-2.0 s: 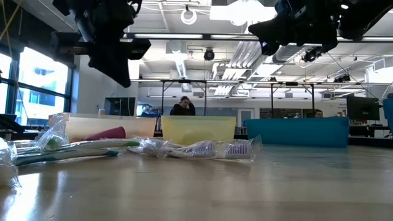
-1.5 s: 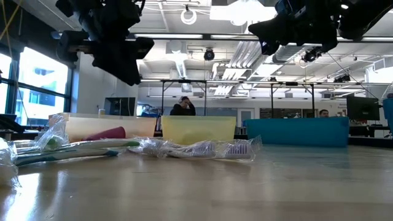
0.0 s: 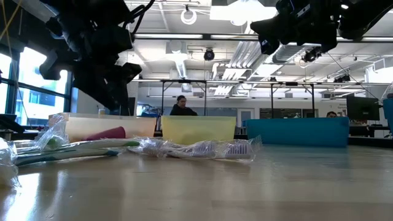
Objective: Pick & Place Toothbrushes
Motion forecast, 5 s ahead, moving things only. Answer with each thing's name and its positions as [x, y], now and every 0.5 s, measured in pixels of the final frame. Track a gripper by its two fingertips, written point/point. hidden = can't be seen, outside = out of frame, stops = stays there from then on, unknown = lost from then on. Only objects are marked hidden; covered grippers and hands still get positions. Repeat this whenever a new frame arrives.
wrapped purple toothbrush: [134, 146] [134, 146] [135, 146] [138, 134] [145, 105] [161, 66] [183, 19] [193, 18] stops
wrapped purple toothbrush: [215, 149] [215, 149] [215, 149] [218, 148] [225, 146] [231, 145] stops
wrapped purple toothbrush: [181, 149] [181, 149] [181, 149] [184, 149] [192, 147] [198, 146] stops
wrapped green toothbrush: [52, 140] [52, 140] [52, 140] [50, 140] [45, 140] [41, 140] stops
robot's left gripper: [126, 108]/[114, 109] [120, 140]/[105, 141] [121, 144]/[107, 147] [114, 148]/[107, 149] [95, 143]/[93, 143] [145, 73]/[144, 73] [178, 26]/[178, 26] [189, 27]/[189, 27] stops
robot's right gripper: [251, 25]/[251, 25] [251, 25]/[251, 25] [251, 27]/[251, 27] [252, 30]/[251, 30] [252, 30]/[252, 30] [252, 29]/[252, 29] [250, 14]/[250, 14] [238, 5]/[238, 5] [216, 3]/[218, 11] outside/[205, 7] outside

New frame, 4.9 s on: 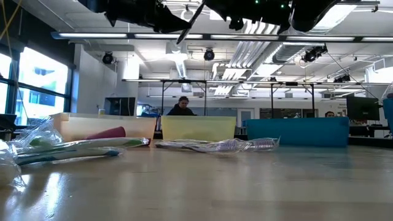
wrapped purple toothbrush: [194, 18] [194, 18] [194, 19] [193, 21] [194, 22] [198, 25] [236, 20] [273, 16] [322, 10] [366, 3] [366, 2]
robot's left gripper: [190, 27]/[190, 26] [190, 27]/[190, 27] [190, 28]/[190, 27] [190, 28]/[190, 27] [190, 29]/[189, 28] [182, 28]/[178, 29] [151, 27]/[148, 28] [139, 39]/[135, 39] [138, 41]/[134, 42] [137, 43]/[133, 43] [134, 48]/[130, 48]
robot's right gripper: outside outside [204, 1]/[204, 1] [203, 3]/[204, 3] [203, 3]/[204, 3] [204, 8]/[204, 8] [219, 11]/[219, 11] [257, 3]/[257, 4] outside outside outside

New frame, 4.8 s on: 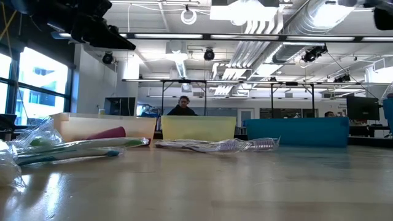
robot's right gripper: [368, 0]/[368, 2] outside outside outside outside [317, 17]/[314, 28] [273, 37]/[271, 45] [243, 39]/[241, 45] [222, 75]/[222, 78] [211, 100]/[211, 103] [212, 122]/[212, 122]

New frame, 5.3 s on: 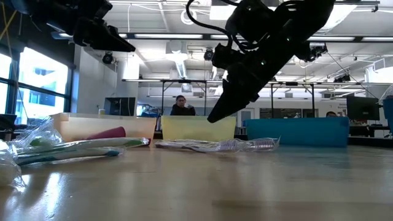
wrapped purple toothbrush: [231, 145] [231, 145] [232, 145] [232, 145] [233, 145] [233, 145] [241, 121] [256, 81] [276, 42] [306, 22] [330, 16]
robot's right gripper: [209, 119]/[211, 119] [204, 125]/[206, 124] [206, 140]/[208, 139] [206, 144]/[208, 143] [208, 146]/[209, 145] [209, 146]/[209, 146] [206, 134]/[206, 134] [221, 88]/[221, 89] [258, 42]/[258, 43] [283, 20]/[283, 20] [302, 15]/[303, 15]

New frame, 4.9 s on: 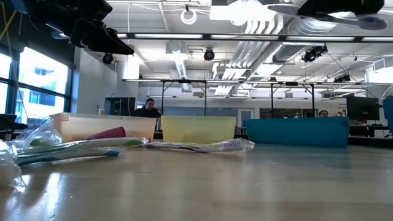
wrapped purple toothbrush: [327, 17] [341, 14] [350, 9] [369, 5] [381, 2] [385, 36] [387, 62] [388, 82] stops
robot's right gripper: [298, 14]/[298, 15] [311, 11]/[312, 12] [322, 7]/[322, 9] [362, 9]/[361, 11] outside outside outside outside outside outside [310, 29]/[308, 34]

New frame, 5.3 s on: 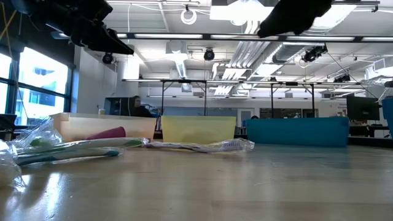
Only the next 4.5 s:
wrapped green toothbrush: [41, 140] [41, 140] [41, 140] [41, 140] [41, 140] [41, 140] [41, 140] [41, 140] [41, 140] [52, 139]
robot's left gripper: [133, 53]/[129, 53] [125, 45]/[115, 40] [125, 30]/[112, 29] [122, 56]/[105, 57] [107, 88]/[84, 89] [86, 102]/[58, 101] [72, 125]/[40, 125] [58, 152]/[23, 151] [65, 152]/[31, 151] [58, 151]/[47, 151]
robot's right gripper: [262, 30]/[261, 35] [240, 49]/[240, 52] [237, 55]/[237, 57] [234, 58]/[235, 60] stops

